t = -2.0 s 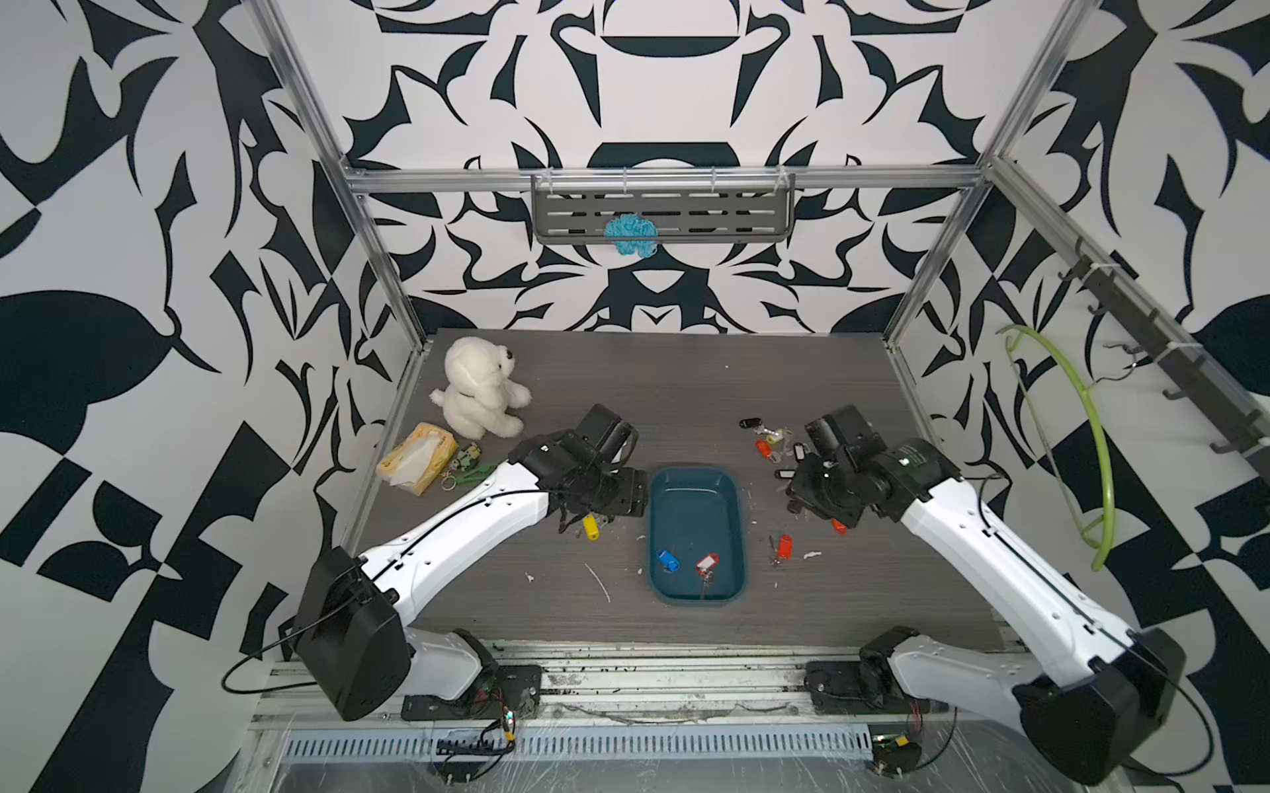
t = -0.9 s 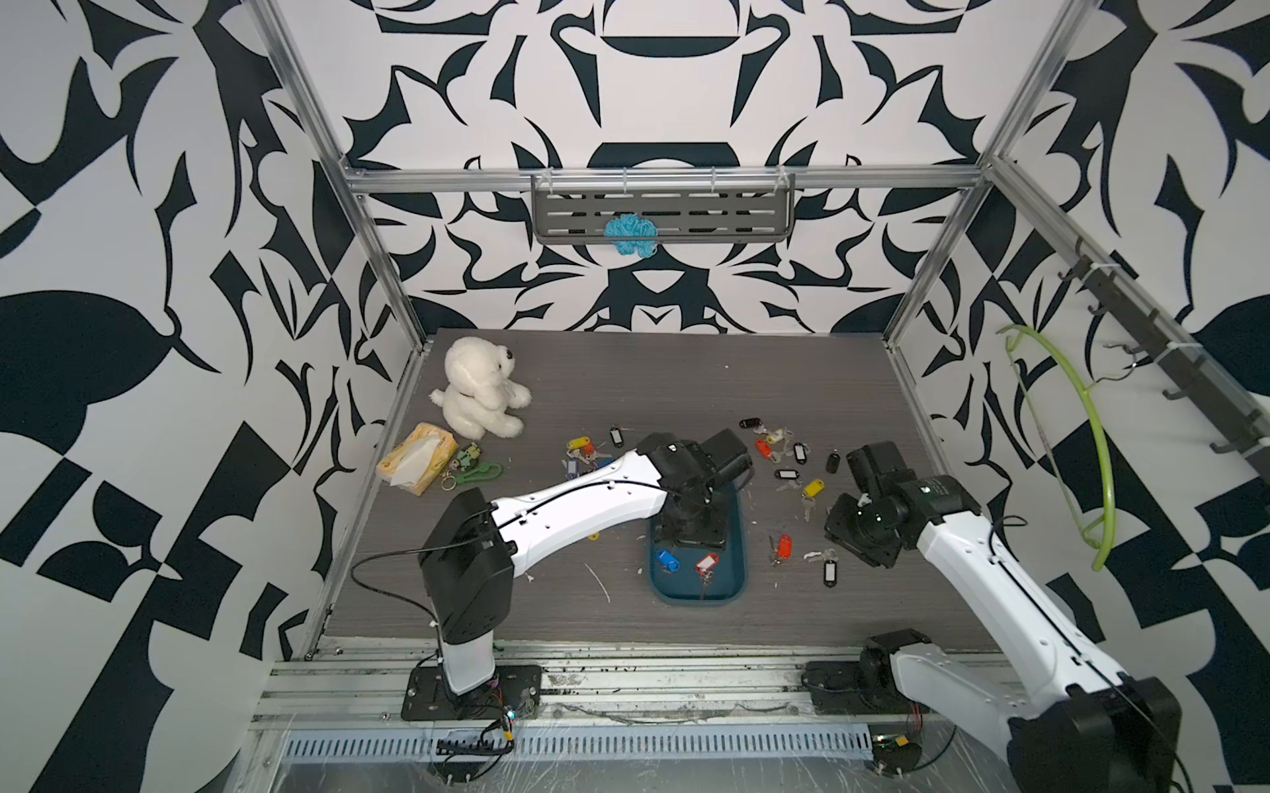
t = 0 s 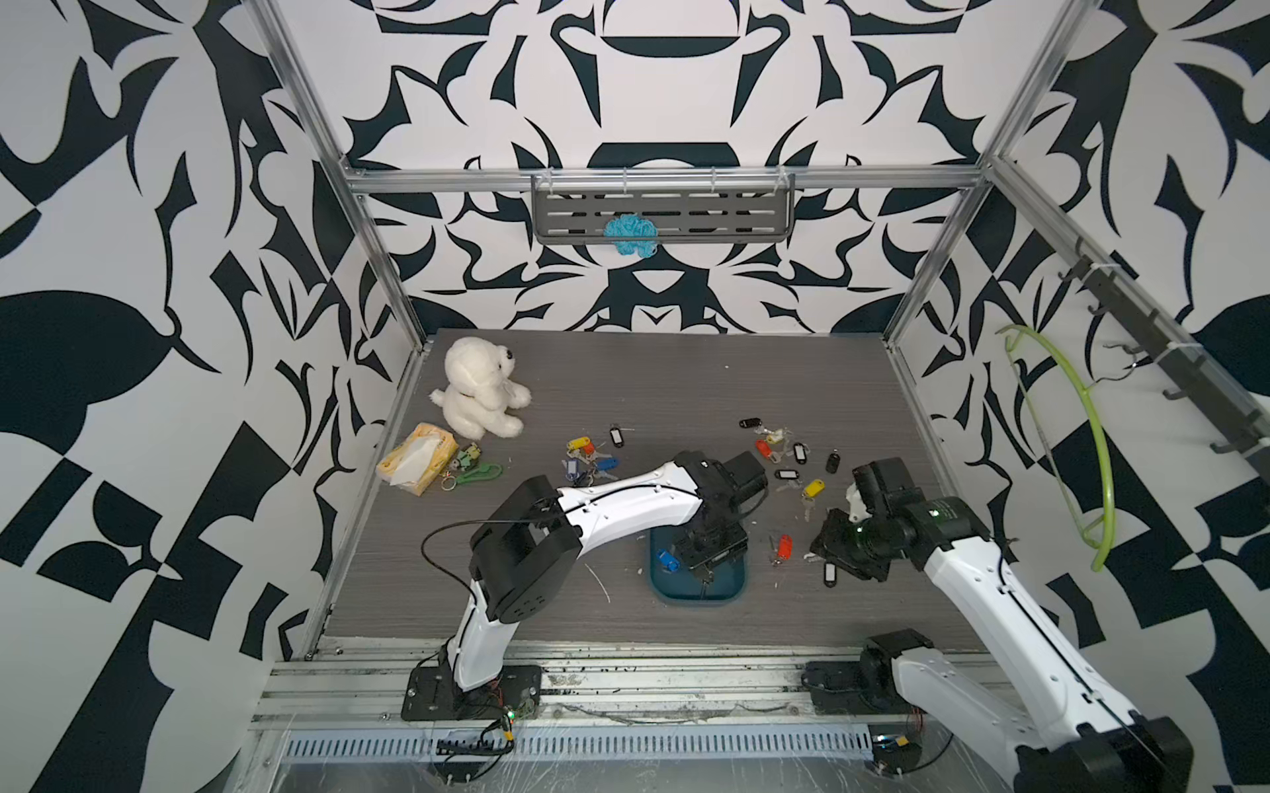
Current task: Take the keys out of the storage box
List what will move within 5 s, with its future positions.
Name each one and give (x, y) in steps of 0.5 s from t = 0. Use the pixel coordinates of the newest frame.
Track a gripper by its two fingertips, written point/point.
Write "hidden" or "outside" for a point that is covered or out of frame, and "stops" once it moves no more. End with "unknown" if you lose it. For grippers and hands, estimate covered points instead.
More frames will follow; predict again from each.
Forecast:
key with red tag: (707, 567) (707, 567) (707, 567) (707, 567) (705, 569) (698, 569) hidden hidden (558, 547) stops
robot's left gripper: (705, 575)/(729, 561) (701, 572)/(723, 558) (699, 578)/(718, 564) (707, 573)/(718, 565) (702, 577)/(712, 570) (700, 573)/(701, 573) (690, 501)/(691, 501) (562, 554)/(563, 553) (553, 544)/(564, 536) (543, 546)/(571, 527) (543, 547)/(571, 528)
robot's right gripper: (809, 545)/(826, 555) (804, 545)/(821, 555) (803, 545)/(819, 555) (802, 545)/(819, 555) (802, 545)/(819, 555) (802, 545)/(819, 555) (800, 546)/(816, 556) (734, 531)/(753, 535) (685, 542)/(705, 547) (666, 566)/(673, 569) (662, 567)/(669, 570)

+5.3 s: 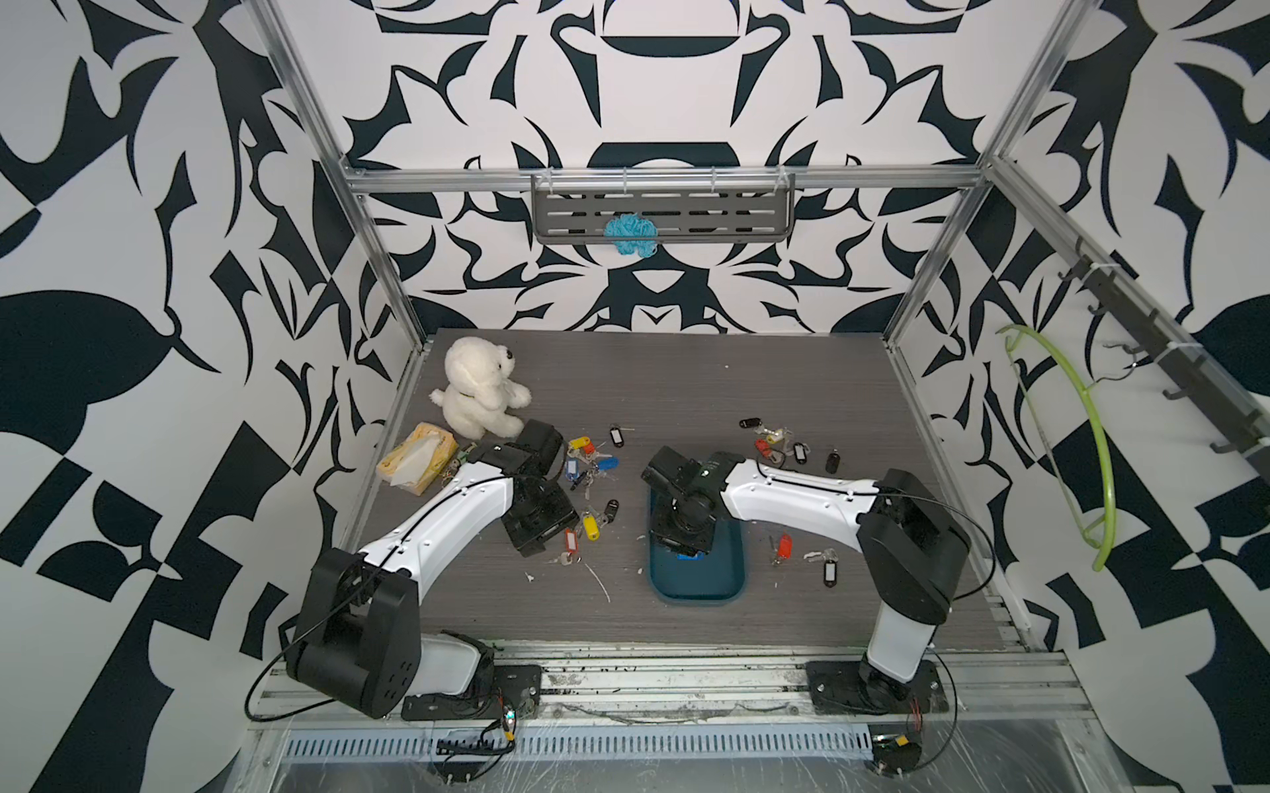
key with blue tag: (683, 553) (683, 553) (683, 553) (681, 559) (681, 536) (731, 515) (768, 517) stops
robot's left gripper: (543, 547)/(571, 528) (545, 548)/(573, 528) (546, 548)/(574, 528) (547, 548)/(574, 529) (543, 543)/(570, 524) (550, 480)/(580, 464) (547, 397)/(584, 388) (534, 415)/(570, 403) (526, 414)/(561, 402) (502, 381)/(542, 372) (447, 454)/(490, 440)
robot's right gripper: (659, 542)/(672, 547) (670, 538)/(688, 543) (668, 543)/(686, 545) (672, 546)/(677, 546) (678, 526)/(678, 526) (767, 482)/(767, 482) (770, 504)/(770, 504) (768, 516)/(768, 516) (749, 502)/(775, 511) (804, 423)/(860, 427) (827, 479)/(879, 488)

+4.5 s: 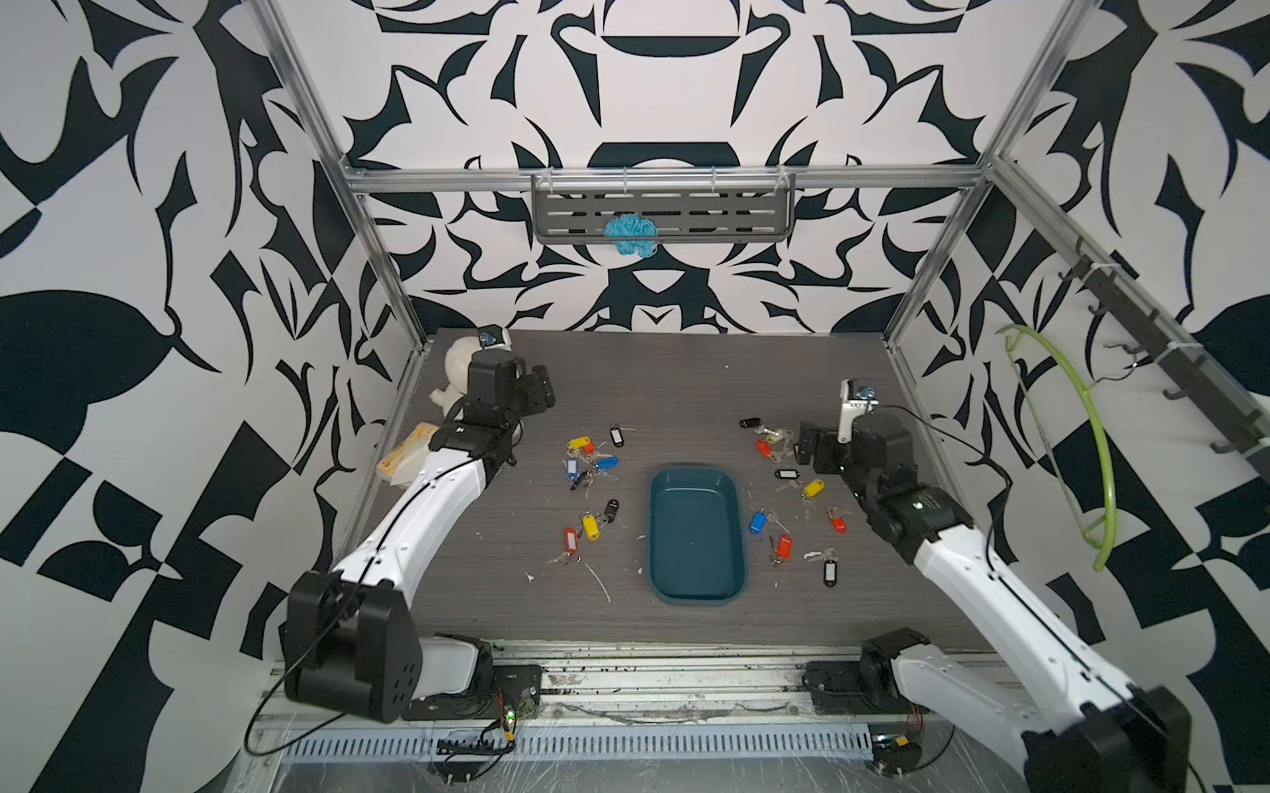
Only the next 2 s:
robot's left gripper: (502, 381)/(543, 372) (447, 454)/(491, 440) (450, 463)/(492, 450) (479, 456)/(526, 452) (478, 454)/(525, 450)
robot's right gripper: (804, 423)/(860, 427) (827, 479)/(879, 488) (805, 470)/(854, 473) (803, 457)/(852, 459) (803, 458)/(852, 460)

